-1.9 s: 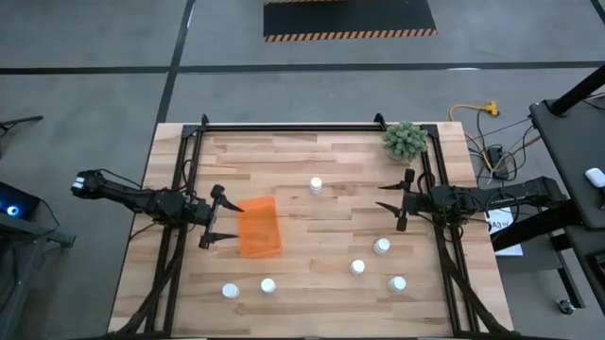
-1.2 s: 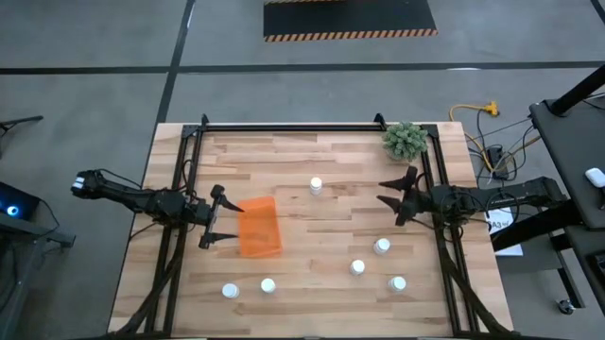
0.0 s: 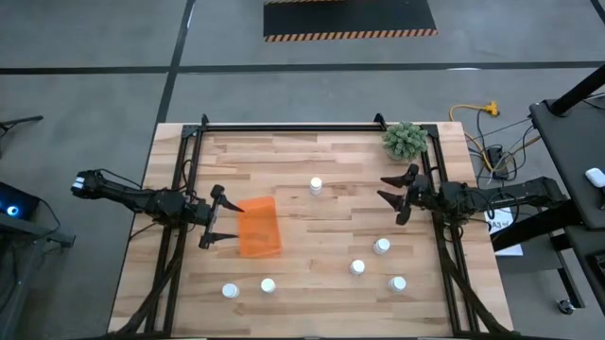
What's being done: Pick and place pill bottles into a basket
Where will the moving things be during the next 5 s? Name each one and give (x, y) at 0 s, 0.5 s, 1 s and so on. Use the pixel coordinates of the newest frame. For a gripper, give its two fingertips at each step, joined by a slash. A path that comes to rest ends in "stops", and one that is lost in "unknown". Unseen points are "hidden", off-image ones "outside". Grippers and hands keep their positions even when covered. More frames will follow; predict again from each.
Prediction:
robot's right gripper: (377, 191)/(380, 180) (392, 198)/(389, 185) (398, 196)/(395, 181) (398, 209)/(394, 194) (392, 224)/(388, 210) (389, 242)/(386, 228) (388, 250)/(385, 236) (387, 251)/(383, 238) (383, 252)/(380, 239) stops

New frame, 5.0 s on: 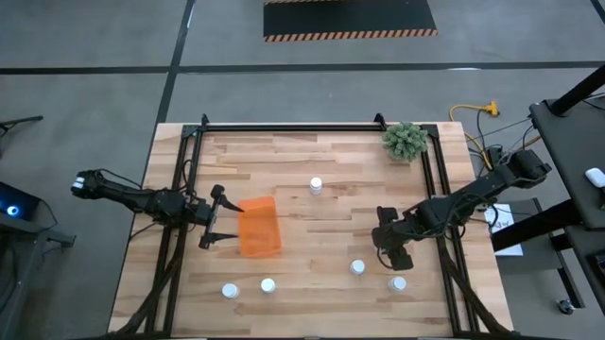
white pill bottle: (381, 246) (381, 246) (381, 246) (381, 246) (381, 245) (382, 245) (380, 243) (372, 237) (352, 230) (327, 227) (305, 229)
robot's right gripper: (381, 253)/(378, 241) (379, 252)/(376, 239) (380, 251)/(376, 239) (380, 251)/(376, 239) (381, 251)/(376, 239) (381, 250)/(377, 239) (379, 247)/(376, 239) (369, 240)/(367, 232) (346, 235)/(346, 226) (322, 228)/(322, 219) (300, 236)/(298, 226)

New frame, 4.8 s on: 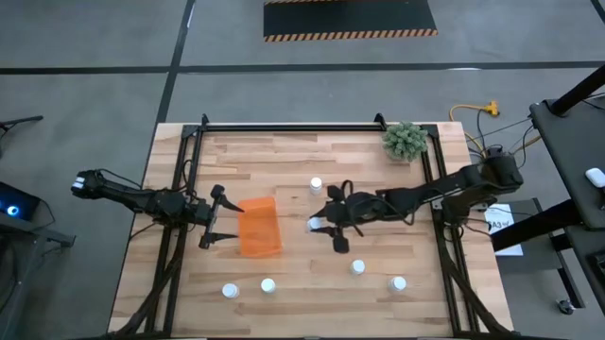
white pill bottle: (314, 225) (294, 234) (283, 235) (274, 236) (270, 240) stops
robot's right gripper: (310, 231)/(309, 222) (290, 240)/(288, 231) (280, 243)/(278, 233) (269, 242)/(267, 233) (267, 245)/(265, 236) (268, 246)/(266, 237) (269, 245)/(266, 237) (270, 246)/(267, 237) (270, 247)/(267, 235) (270, 247)/(266, 235) (275, 250)/(271, 238)

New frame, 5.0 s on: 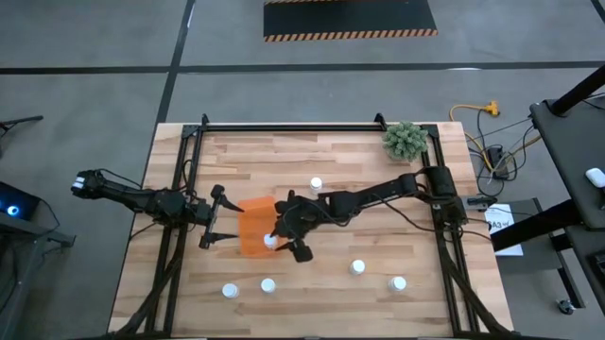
robot's right gripper: (275, 250)/(271, 238) (285, 252)/(281, 240) (310, 249)/(305, 237) (331, 249)/(325, 237) (348, 252)/(341, 240) (361, 251)/(353, 240) (366, 256)/(358, 245) (367, 263)/(360, 252) (366, 265)/(359, 254) (365, 269)/(357, 258) (361, 271)/(354, 260)

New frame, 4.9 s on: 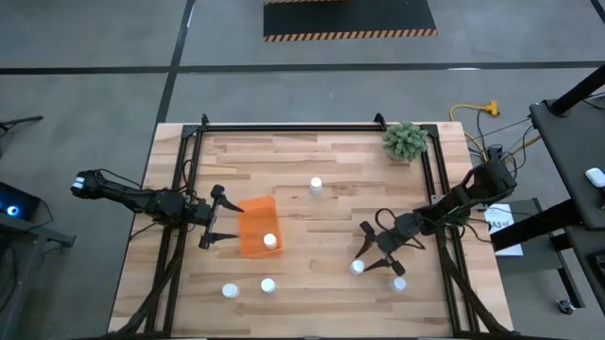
white pill bottle: (357, 267) (356, 267) (356, 266) (355, 266) (345, 260) (321, 247) (304, 225) (294, 217) (278, 223) (271, 226) (269, 222)
robot's right gripper: (362, 271)/(354, 260) (360, 272)/(353, 261) (357, 273)/(350, 262) (357, 272)/(350, 262) (346, 267)/(341, 258) (318, 252)/(315, 243) (301, 229)/(300, 220) (290, 221)/(289, 211) (278, 229)/(277, 220) (268, 233)/(266, 224) (267, 230)/(266, 220)

